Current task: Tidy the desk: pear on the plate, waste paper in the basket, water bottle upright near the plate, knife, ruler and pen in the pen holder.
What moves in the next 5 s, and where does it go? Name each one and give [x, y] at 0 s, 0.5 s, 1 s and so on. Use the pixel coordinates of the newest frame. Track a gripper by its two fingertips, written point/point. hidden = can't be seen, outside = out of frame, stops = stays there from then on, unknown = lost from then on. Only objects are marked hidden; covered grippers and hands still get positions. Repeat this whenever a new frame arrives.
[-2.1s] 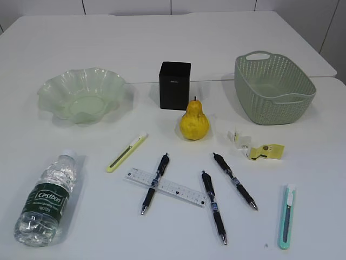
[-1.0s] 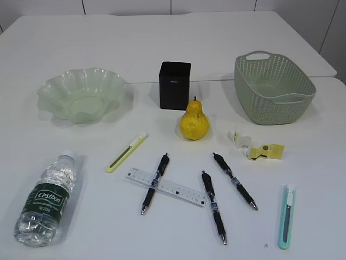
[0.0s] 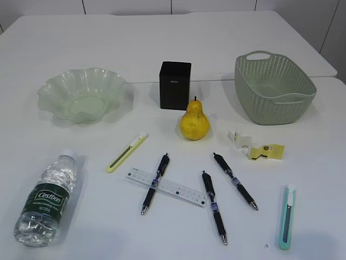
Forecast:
robot's left gripper: outside outside outside outside/[2, 37] [95, 53]/[125, 63] [154, 82]/[182, 91] [176, 93]/[202, 100] [187, 91]/[212, 97] [187, 95]/[211, 102] [187, 94]/[210, 101] [186, 102]/[210, 109]

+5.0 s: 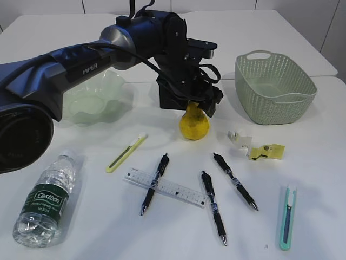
yellow pear: [194, 121] [194, 121] [192, 123] [189, 124] [185, 126] [164, 100] [143, 74] [116, 52] [83, 44] [73, 54] [73, 75]
robot's left gripper: [186, 102]/[210, 109] [186, 105]/[207, 111] [187, 106]/[201, 111] [189, 107]/[199, 110] [181, 113]/[190, 117] [174, 109]/[184, 113] [158, 73]/[169, 76] [103, 33]/[115, 35] [68, 27]/[80, 28] [69, 41]/[81, 42] [63, 63]/[74, 63]

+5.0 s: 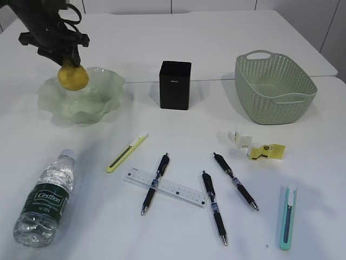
yellow pear: [72, 74] [78, 88] [82, 92] [81, 92] [82, 93] stops
robot's left gripper: [63, 61]/[74, 61] [69, 76]/[80, 76] [72, 79]/[83, 79] [72, 79]/[82, 79] [72, 79]/[82, 79] [73, 83]/[84, 83] [73, 85]/[87, 84] [73, 87]/[92, 86] [59, 65]/[80, 65] [28, 21]/[51, 20] outside

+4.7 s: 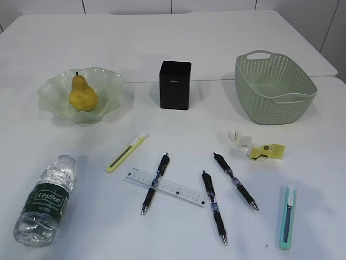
yellow and white waste paper: [256, 147] [256, 147] [256, 147] [256, 147] [256, 147] [256, 147] [256, 147] [256, 147] [257, 147] [254, 146] [242, 123]
robot's right gripper: outside outside [324, 144]/outside [282, 134]/[309, 132] [245, 133]/[265, 125] [244, 148]/[261, 136] [242, 144]/[261, 133] [241, 150]/[259, 139] [240, 154]/[258, 143] [247, 148]/[250, 146] [244, 128]/[245, 128]

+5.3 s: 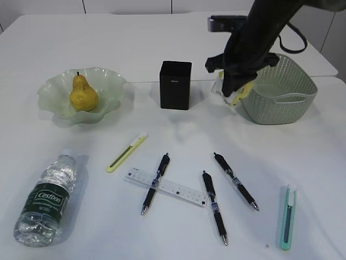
yellow and white waste paper: [232, 89] [265, 53] [287, 72] [285, 94] [283, 101] stops
robot's left gripper: outside outside outside outside outside outside outside outside/[33, 71] [35, 122]/[67, 123] [23, 157]/[55, 159] [28, 165]/[61, 168]
robot's right gripper: [228, 92]/[229, 92] [264, 53]/[265, 53] [286, 69]/[287, 69] [279, 83]/[295, 81] [285, 51]/[304, 50] [330, 25]/outside outside outside outside stops

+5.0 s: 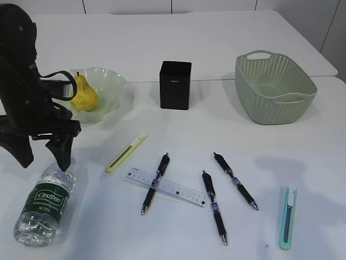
clear water bottle with green label: [47, 200] [47, 200] [48, 201] [50, 201] [48, 199] [44, 193] [34, 153] [25, 112] [22, 88] [28, 83] [32, 79]
robot's left gripper: [28, 165]/[61, 168] [32, 179]/[65, 182] [45, 184]/[76, 185] [47, 187]/[78, 188] [46, 185]/[67, 187] [46, 178]/[66, 181] [11, 106]/[34, 108] outside/[1, 79] [22, 75]/[44, 82] [23, 51]/[43, 55] [32, 68]/[50, 69]

